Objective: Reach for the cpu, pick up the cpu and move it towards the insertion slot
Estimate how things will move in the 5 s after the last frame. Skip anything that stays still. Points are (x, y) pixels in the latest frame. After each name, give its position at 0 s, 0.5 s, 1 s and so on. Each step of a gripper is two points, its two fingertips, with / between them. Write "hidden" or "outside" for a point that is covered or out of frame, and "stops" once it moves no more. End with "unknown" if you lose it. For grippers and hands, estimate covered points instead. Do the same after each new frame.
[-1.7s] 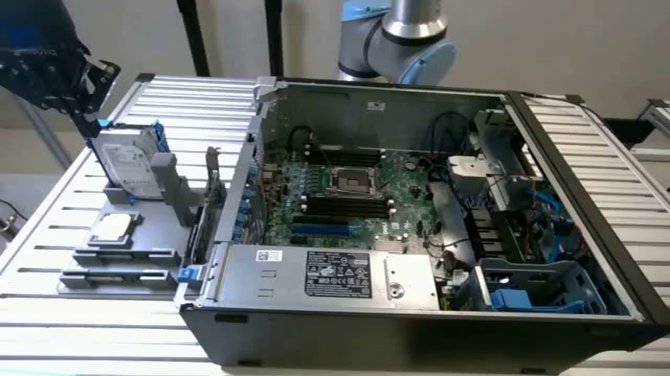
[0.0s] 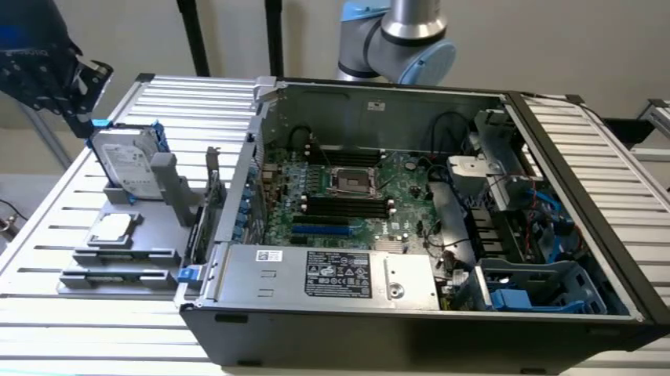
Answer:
gripper: (87, 135)/(87, 135) (74, 137)/(74, 137) (67, 139)/(67, 139) (64, 140)/(63, 140) (69, 140)/(57, 140) (78, 142)/(49, 142) (87, 147)/(45, 146) (92, 152)/(47, 151) (95, 157)/(51, 156) (98, 162)/(55, 161) (101, 167)/(58, 166)

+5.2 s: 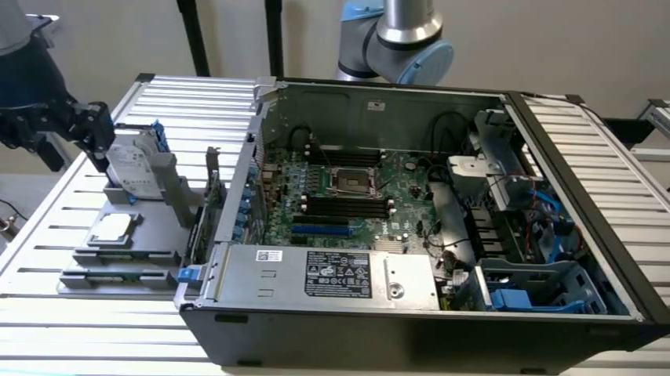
gripper: (102, 169)/(60, 168) (105, 173)/(63, 173) (108, 178)/(66, 178) (111, 182)/(70, 182) (113, 187)/(73, 187) (116, 191)/(76, 192) (118, 197)/(78, 197) (119, 203)/(80, 203) (121, 209)/(82, 210) (123, 215)/(85, 216) (125, 219)/(87, 220)

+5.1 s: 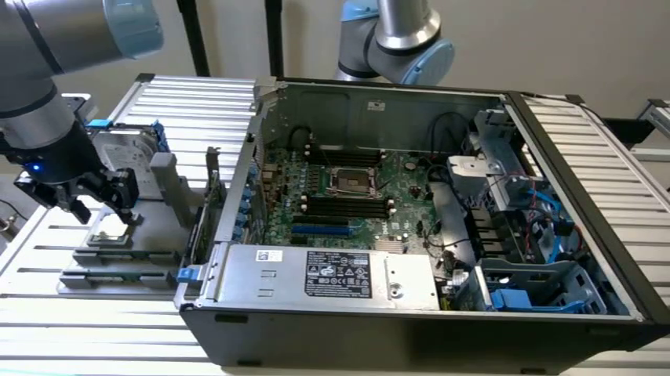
gripper: (126, 220)/(88, 221) (128, 224)/(91, 225) (130, 226)/(93, 227) (131, 226)/(94, 226) (131, 226)/(94, 227) (132, 227)/(95, 227) (132, 228)/(95, 228) (132, 228)/(95, 228) (129, 228)/(99, 228) (128, 227)/(99, 227) (125, 219)/(94, 219)

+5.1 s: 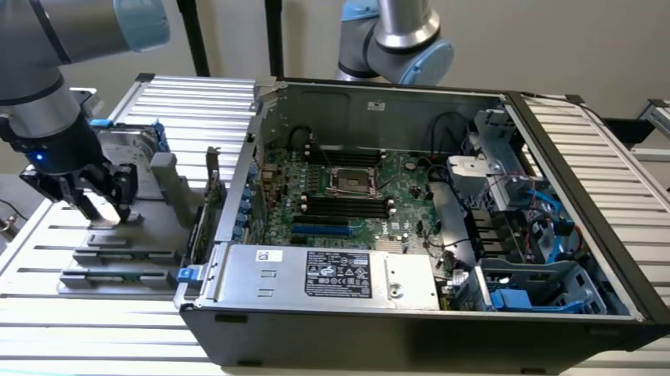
silver square CPU: (108, 215) (110, 205) (113, 194) (115, 184) (117, 173) (128, 164) (139, 154) (151, 145) (168, 142) (186, 138) (204, 136)
gripper: (124, 217)/(94, 217) (123, 208)/(92, 208) (124, 198)/(92, 198) (128, 188)/(94, 187) (135, 177)/(100, 176) (145, 165)/(109, 164) (157, 154)/(120, 153) (172, 148)/(135, 147) (189, 144)/(151, 142) (206, 140)/(168, 138) (224, 138)/(186, 136)

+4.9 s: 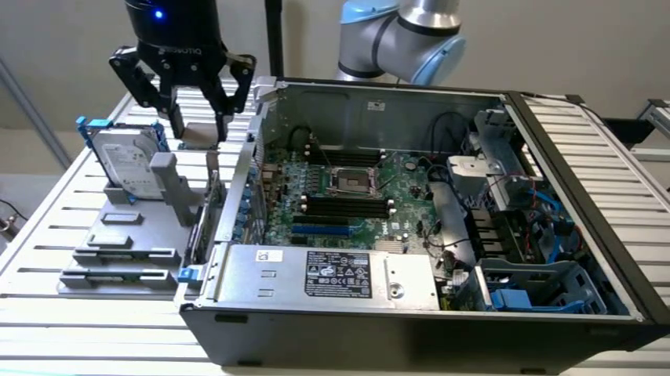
silver square CPU: (200, 136) (219, 135) (239, 133) (258, 132) (278, 132) (294, 133) (305, 133) (316, 132) (327, 128) (336, 124) (344, 119)
gripper: (220, 138)/(182, 136) (239, 137)/(202, 135) (259, 135)/(222, 134) (277, 135)/(241, 133) (296, 135)/(260, 133) (313, 136)/(277, 135) (323, 138)/(288, 136) (334, 136)/(300, 135) (343, 132)/(310, 130) (351, 127)/(319, 125) (359, 122)/(327, 121)

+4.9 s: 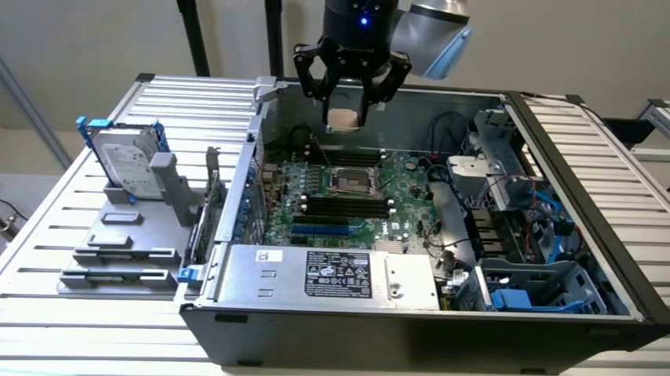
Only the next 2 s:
silver square CPU: (342, 120) (352, 116) (356, 114) stops
gripper: (357, 123)/(326, 122) (366, 119)/(335, 118) (372, 117)/(341, 116) stops

